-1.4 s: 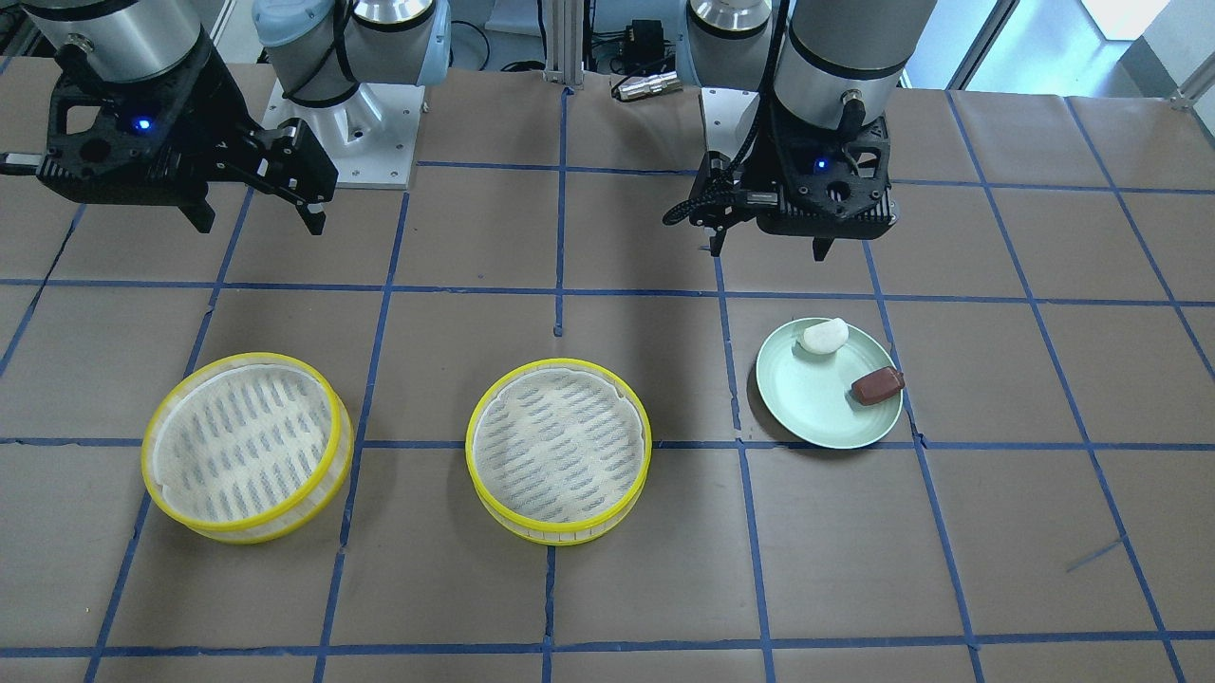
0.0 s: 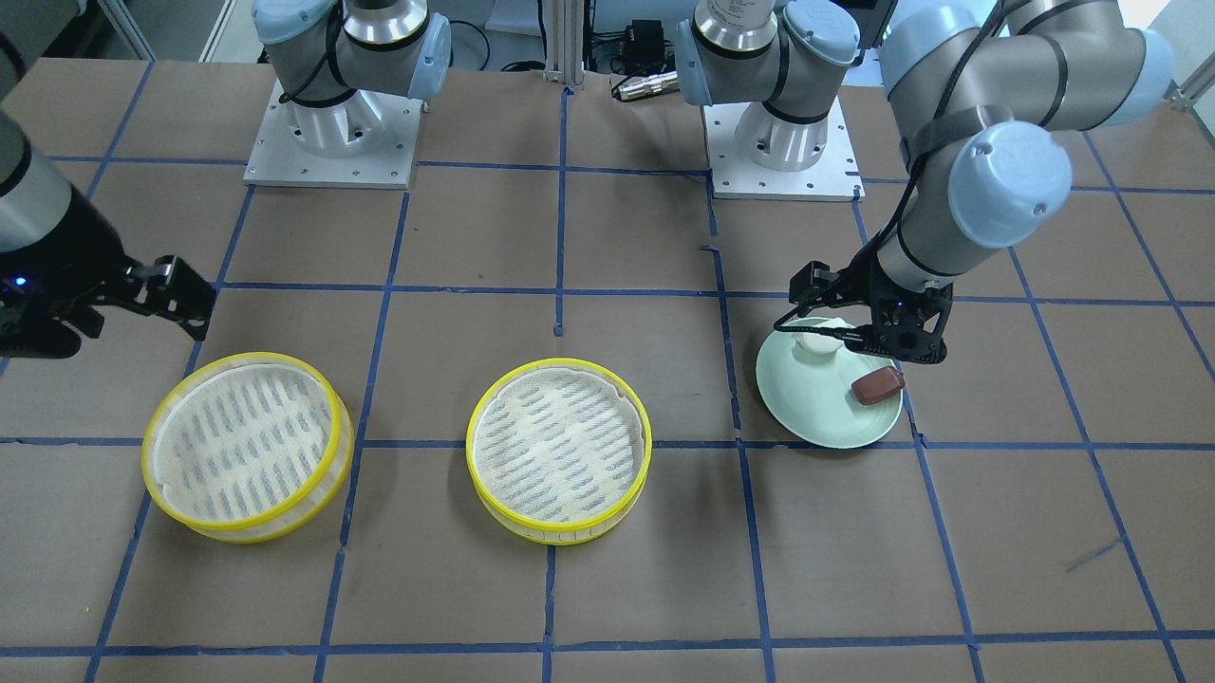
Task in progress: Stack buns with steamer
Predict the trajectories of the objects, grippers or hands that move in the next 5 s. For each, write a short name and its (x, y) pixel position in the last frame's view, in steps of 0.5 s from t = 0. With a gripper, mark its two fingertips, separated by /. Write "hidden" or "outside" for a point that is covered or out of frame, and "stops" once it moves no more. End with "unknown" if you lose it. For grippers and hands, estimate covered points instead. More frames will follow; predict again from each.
white bun: (822, 336) hidden hidden hidden hidden (752, 349) (647, 403) (577, 438) hidden hidden hidden
yellow-rimmed steamer tray: (247, 446) (247, 446) (247, 446) (246, 445) (245, 444) (226, 455) (243, 450) (288, 445) (389, 441) (483, 438) (523, 433)
robot's left gripper: (871, 320)/(802, 309) (851, 348)/(791, 338) (848, 351)/(802, 344) (848, 342)/(816, 337) (817, 353)/(814, 352) (749, 361)/(746, 361) (615, 401)/(613, 403) (604, 413)/(585, 431) (699, 401)/(645, 428) (867, 393)/(795, 392) (924, 381)/(852, 365)
robot's right gripper: (205, 330)/(109, 328) (163, 402)/(79, 399) (179, 425)/(102, 422) (201, 434)/(134, 431) (169, 433)/(151, 432) (137, 439)/(130, 439) (134, 430)/(127, 430) (178, 425)/(170, 424) (247, 417)/(240, 415) (404, 397)/(398, 395) (475, 390)/(469, 388)

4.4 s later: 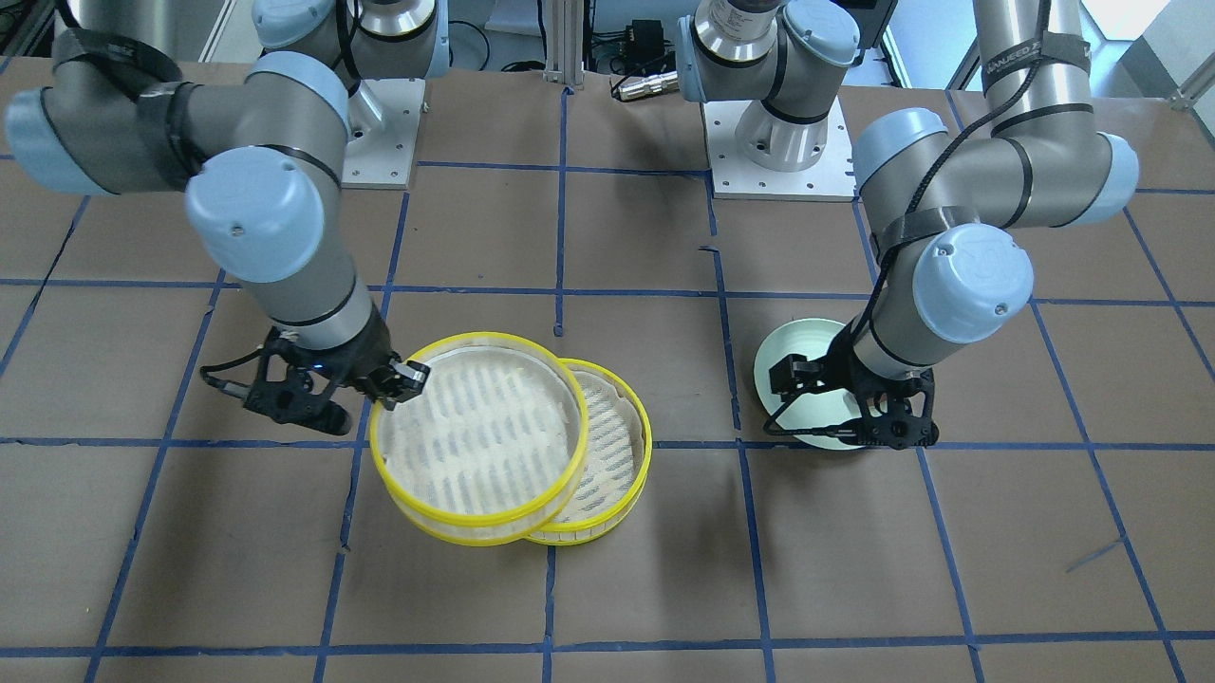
brown bun: hidden hidden hidden hidden (822, 389) (722, 376) (645, 395) (585, 427) (537, 452) stops
yellow-rimmed steamer tray: (478, 438) (518, 433) (556, 429) stops
robot's left gripper: (849, 394)/(778, 396) (925, 381)/(852, 367) (905, 390)/(843, 372) (886, 390)/(848, 378) (842, 384)/(837, 382) (740, 379)/(736, 380) (611, 377)/(608, 381) (603, 366)/(582, 404) (649, 372)/(614, 425) (787, 391)/(717, 413) (844, 273)/(755, 274)
robot's right gripper: (389, 399)/(382, 397) (474, 390)/(468, 388) (474, 392)/(467, 389) (481, 392)/(452, 383) (400, 361)/(317, 350) (323, 236)/(221, 232) (342, 213)/(240, 213) (341, 219)/(239, 219) stops

